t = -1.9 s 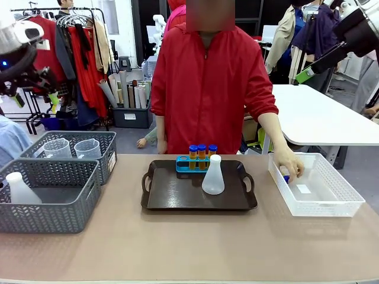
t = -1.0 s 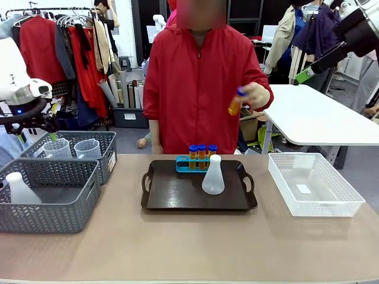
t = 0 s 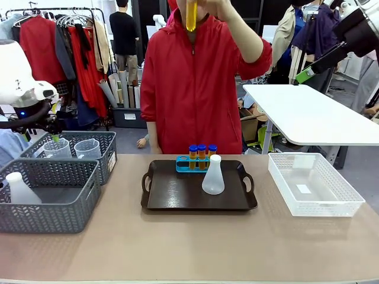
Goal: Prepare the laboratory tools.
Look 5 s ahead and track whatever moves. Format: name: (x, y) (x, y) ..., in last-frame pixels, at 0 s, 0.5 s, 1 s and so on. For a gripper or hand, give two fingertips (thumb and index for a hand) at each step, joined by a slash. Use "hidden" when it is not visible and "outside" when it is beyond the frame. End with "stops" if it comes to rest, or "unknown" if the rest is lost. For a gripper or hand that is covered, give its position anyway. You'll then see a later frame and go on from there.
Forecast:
blue-capped test tube of orange liquid: (191, 12) (191, 4) (191, 5) (185, 59) (182, 122) (182, 149) (183, 154) (184, 157) stops
clear plastic measuring jug: (57, 154) (57, 154) (57, 154) (57, 154) (57, 153) (56, 143) (55, 128) (54, 114) (54, 104) (53, 95) (65, 87)
hand on the left: (160, 156)/(158, 162) (160, 156)/(158, 162) (160, 156)/(158, 162) (162, 155)/(160, 161) (164, 154)/(161, 159) (165, 153)/(162, 159) (167, 153)/(164, 159) (167, 153)/(164, 158) (166, 152)/(164, 157) (165, 150)/(163, 156) outside
hand on the right: (197, 2)/(193, 0) outside outside (181, 64)/(179, 54) (183, 114)/(179, 108) (193, 137)/(191, 135) (208, 134)/(211, 135) (221, 133)/(228, 137) (225, 141)/(231, 145) (230, 149)/(234, 153) outside
robot's left gripper: (55, 142)/(30, 141) (58, 148)/(35, 146) (58, 152)/(35, 150) (59, 158)/(37, 155) (55, 159)/(41, 157) (49, 158)/(46, 158) (47, 149)/(43, 148) (46, 115)/(42, 114) (41, 92)/(38, 90) (37, 92)/(33, 91) (40, 91)/(37, 90)

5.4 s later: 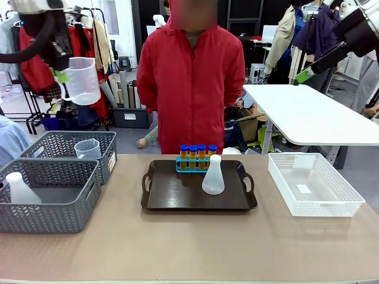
clear plastic measuring jug: (81, 81) (111, 97) (142, 113) (149, 117) (152, 120) (163, 133) (173, 146) (179, 158) (179, 165) (179, 169) (180, 171)
robot's left gripper: (66, 81)/(63, 79) (106, 92)/(105, 90) (129, 111)/(129, 108) (131, 114)/(131, 111) (133, 116)/(133, 114) (153, 133)/(153, 131) (163, 144)/(164, 142) (164, 152)/(164, 150) (165, 161)/(166, 159) (164, 167)/(165, 165) (166, 168)/(166, 166)

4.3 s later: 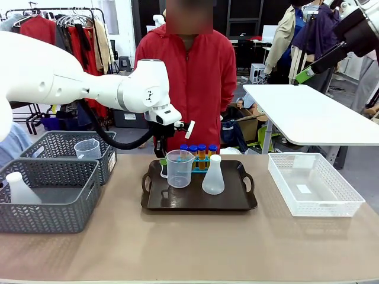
robot's left gripper: (164, 165)/(165, 162) (165, 168)/(166, 166) (165, 169)/(167, 164) (164, 167)/(168, 155) (163, 166)/(167, 153) (163, 166)/(168, 153) (163, 166)/(168, 153) (161, 159)/(166, 146) (156, 130)/(158, 118) (139, 101)/(138, 90) (128, 77)/(126, 67)

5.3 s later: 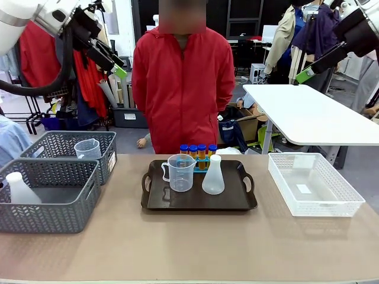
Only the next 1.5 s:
robot's left gripper: (124, 77)/(123, 66) (121, 79)/(121, 69) (114, 79)/(115, 68) (115, 79)/(115, 69)

